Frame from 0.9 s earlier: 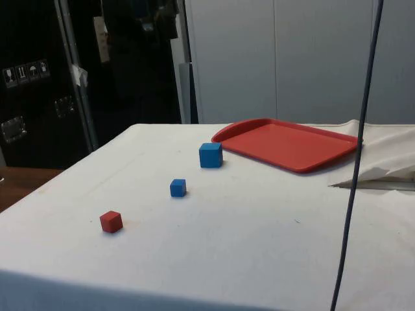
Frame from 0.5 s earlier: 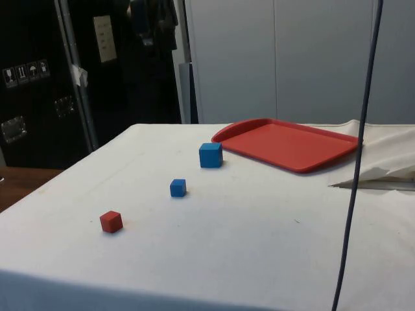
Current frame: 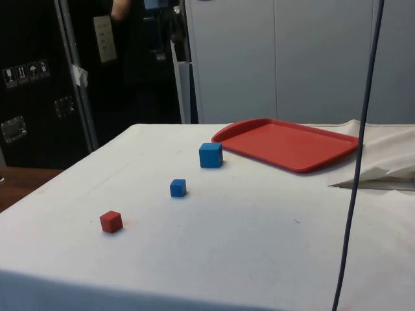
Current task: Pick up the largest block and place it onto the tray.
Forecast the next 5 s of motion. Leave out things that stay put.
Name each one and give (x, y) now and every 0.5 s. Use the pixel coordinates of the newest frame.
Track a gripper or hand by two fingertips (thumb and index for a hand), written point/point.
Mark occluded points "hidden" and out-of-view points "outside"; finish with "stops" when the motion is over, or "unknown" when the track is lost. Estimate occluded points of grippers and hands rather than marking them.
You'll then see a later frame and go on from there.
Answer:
robot gripper: (164, 68)/(182, 60) (180, 80)/(195, 69) (181, 95)/(195, 82) (182, 110)/(196, 95) (187, 123)/(200, 107) (193, 134)/(204, 117) (198, 143)/(208, 126) (201, 150)/(210, 133) (201, 154)/(212, 137) (202, 158)/(213, 141) (204, 160)/(213, 145)

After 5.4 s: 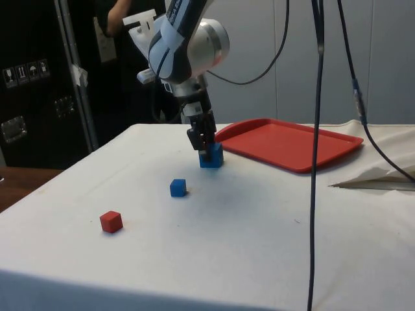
large blue block: (211, 155) (210, 148) (209, 138) (212, 133) (223, 132) (237, 129) (254, 124) (267, 125) (275, 133) (276, 137) (276, 137)
robot gripper: (207, 161)/(212, 148) (205, 153)/(211, 140) (205, 143)/(210, 130) (209, 138)/(214, 126) (219, 137)/(224, 126) (234, 133)/(238, 123) (252, 128)/(255, 118) (265, 129)/(268, 119) (273, 137)/(275, 126) stops
human hand: outside (137, 84)/(134, 87) (143, 79)/(141, 82) (153, 75)/(150, 78) (156, 75)/(154, 78) (156, 75)/(153, 78) (155, 75)/(152, 78) (155, 75)/(152, 79) (156, 75)/(153, 78) (157, 73)/(154, 76) (150, 35)/(143, 42)

